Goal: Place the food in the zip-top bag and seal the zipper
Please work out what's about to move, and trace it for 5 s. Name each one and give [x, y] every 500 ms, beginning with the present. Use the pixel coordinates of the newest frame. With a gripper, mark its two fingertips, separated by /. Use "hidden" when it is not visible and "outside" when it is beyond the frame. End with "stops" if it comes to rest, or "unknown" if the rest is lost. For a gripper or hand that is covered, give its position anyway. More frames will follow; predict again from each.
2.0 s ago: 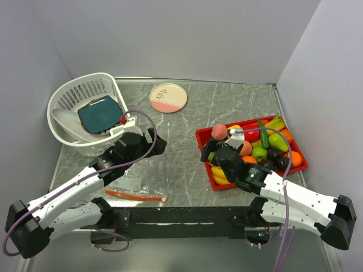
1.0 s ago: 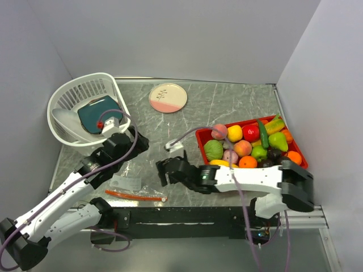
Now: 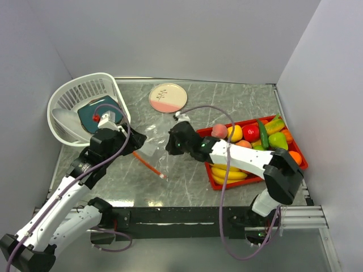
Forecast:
clear zip-top bag with orange zipper: [157, 148] [159, 132] [167, 121] [167, 121] [167, 123] [163, 129] [124, 135] [133, 148] [137, 148] [139, 148] [158, 144]
robot's left gripper: [134, 141]/[145, 136] [137, 141]/[147, 137] [138, 135]/[144, 131] [142, 135]/[147, 131] [144, 133]/[149, 129] [147, 130]/[149, 129] [138, 117]/[138, 117] [147, 139]/[147, 139] [152, 139]/[152, 139] [153, 139]/[153, 139] [140, 132]/[140, 132]
robot's right gripper: [167, 148]/[167, 148] [172, 132]/[172, 132] [180, 125]/[180, 125] [181, 125]/[181, 125] [181, 125]/[181, 125] [177, 132]/[177, 132] [155, 151]/[168, 149] [153, 139]/[167, 137] [154, 140]/[167, 139] [153, 142]/[166, 141] [177, 138]/[177, 138]

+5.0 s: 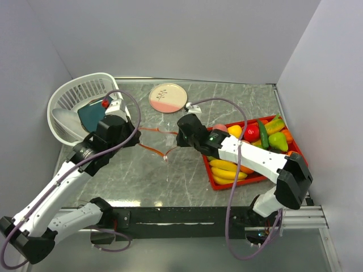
clear zip-top bag with orange zipper: [158, 144] [159, 148] [160, 145] [161, 144] [161, 144] [161, 144] [164, 145] [167, 145] [170, 145] [168, 143] [163, 144]
pink peach: [220, 131] [220, 131] hidden [219, 132] [219, 132] [220, 129] [186, 132] [176, 137] [174, 150] [170, 150] [155, 153]
robot's left gripper: [140, 132]/[140, 132] [152, 138]/[152, 138] [162, 133]/[162, 133] [163, 133]/[163, 133] [164, 133]/[164, 133] [164, 133]/[164, 133] [165, 134]/[165, 134] [167, 133]/[167, 133] [169, 133]/[169, 133] [169, 131]/[169, 131] [158, 128]/[158, 128]
robot's right gripper: [177, 138]/[177, 138] [173, 143]/[181, 143] [196, 129]/[214, 132] [217, 128]/[233, 137] [215, 129]/[227, 137] [218, 126]/[228, 132] [184, 132]/[196, 134] [173, 139]/[185, 139] [173, 138]/[192, 139] [178, 137]/[189, 137] [185, 137]/[194, 138]

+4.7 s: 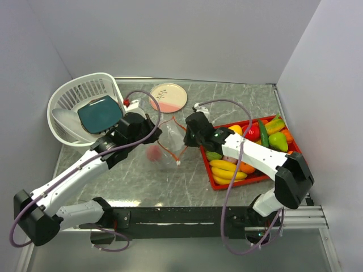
pink peach: [154, 153] [156, 154] [157, 154] [158, 155] [158, 155] [157, 156] [159, 155] [162, 156] [154, 157] [146, 158] [147, 159]
green cabbage: [213, 150] [213, 150] [213, 150] [214, 148] [214, 140] [207, 129] [189, 131] [181, 138] [171, 146] [163, 151] [163, 151]
robot's left gripper: [161, 131]/[161, 131] [163, 130]/[163, 130] [166, 129]/[166, 129] [166, 129]/[166, 129] [166, 129]/[166, 129] [168, 130]/[168, 130] [169, 130]/[169, 130] [171, 128]/[171, 128] [170, 128]/[170, 128] [166, 129]/[166, 129] [166, 129]/[166, 129]
robot's right gripper: [185, 140]/[187, 140] [183, 136]/[199, 136] [209, 145]/[228, 150] [209, 148]/[221, 150] [217, 138]/[222, 139] [202, 126]/[208, 127] [184, 131]/[191, 133] [176, 133]/[192, 135] [181, 126]/[200, 128] [201, 137]/[218, 141] [186, 146]/[199, 148]

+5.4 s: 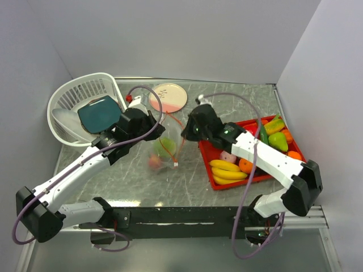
clear zip-top bag with orange zipper: [165, 144] [170, 144] [170, 144] [173, 143] [173, 143] [173, 143] [176, 143] stops
pink peach: [155, 162] [175, 168] [172, 165] [172, 165] [172, 165] [172, 165] [174, 166] [177, 166] [177, 166] stops
green cabbage: [165, 147] [168, 151] [164, 146] [164, 145] [164, 145] [164, 145] [168, 145] [171, 143] stops
orange: [247, 165] [247, 165] [247, 165] [247, 165] [247, 165] [243, 157] [213, 128] [189, 121] [186, 136] [182, 152] [182, 154]
robot's left gripper: [164, 128]/[164, 128] [156, 129]/[156, 129] [166, 128]/[166, 128] [175, 130]/[175, 130] [175, 132]/[175, 132] [175, 132]/[175, 132] [180, 129]/[180, 129] [178, 126]/[178, 126] stops
robot's right gripper: [182, 134]/[182, 134] [180, 126]/[180, 126] [196, 125]/[213, 128] [240, 151]/[256, 165] [242, 160]/[257, 173] [239, 151]/[250, 160] [201, 124]/[213, 129] [181, 123]/[195, 126] [181, 121]/[199, 124] [212, 123]/[229, 130] [251, 146]/[266, 161]

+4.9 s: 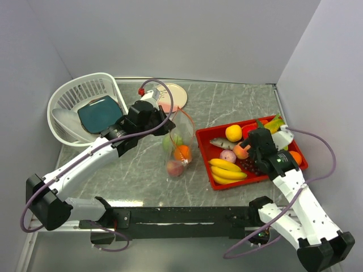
pink peach: [175, 168] [174, 168] [175, 169] [175, 169] [175, 169] [174, 169] [173, 167] [171, 169] [169, 171] stops
dark purple round fruit: hidden hidden hidden hidden [257, 149] [216, 124] [185, 127] [186, 137] [184, 143] stops
robot's right gripper: [247, 143]/[263, 158] [261, 155]/[274, 172] [263, 157]/[275, 173] [263, 159]/[271, 169] [254, 146]/[264, 155] [213, 119]/[224, 124] [179, 121]/[192, 124] [184, 121]/[204, 124] [247, 127]/[262, 136] [265, 131]/[280, 144] [275, 131]/[288, 146]

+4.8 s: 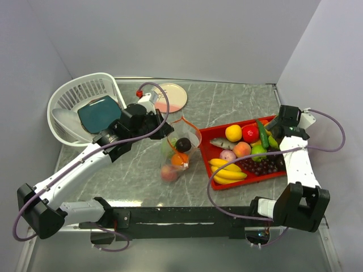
green pear: [277, 142] [275, 143] [272, 143] [269, 145] [265, 146] [264, 147] [264, 147] [265, 146] [251, 136] [200, 119] [181, 129]
red tomato: [251, 133] [250, 134] [248, 135] [247, 136] [245, 137] [245, 137] [244, 137] [244, 137] [244, 137] hidden hidden
green cucumber: [263, 134] [262, 134] [260, 137] [255, 143] [251, 147] [250, 147] [251, 147] [251, 148] [251, 148] [251, 148] hidden
pale purple onion: [228, 157] [228, 157] [227, 157] [224, 157] [221, 157] stops
yellow-green mango: [275, 126] [273, 126] [271, 127] [269, 129] [267, 129] [263, 130] [263, 130] [263, 130] hidden [263, 131] [263, 131]
robot's right gripper: [274, 131]/[287, 146] [273, 130]/[286, 145] [272, 133]/[283, 146] [267, 135]/[278, 148] [266, 138]/[273, 145] [255, 140]/[269, 151] [260, 141]/[274, 152] [261, 141]/[273, 150] [245, 129]/[259, 137] [193, 116]/[208, 120] [174, 127]/[190, 130]

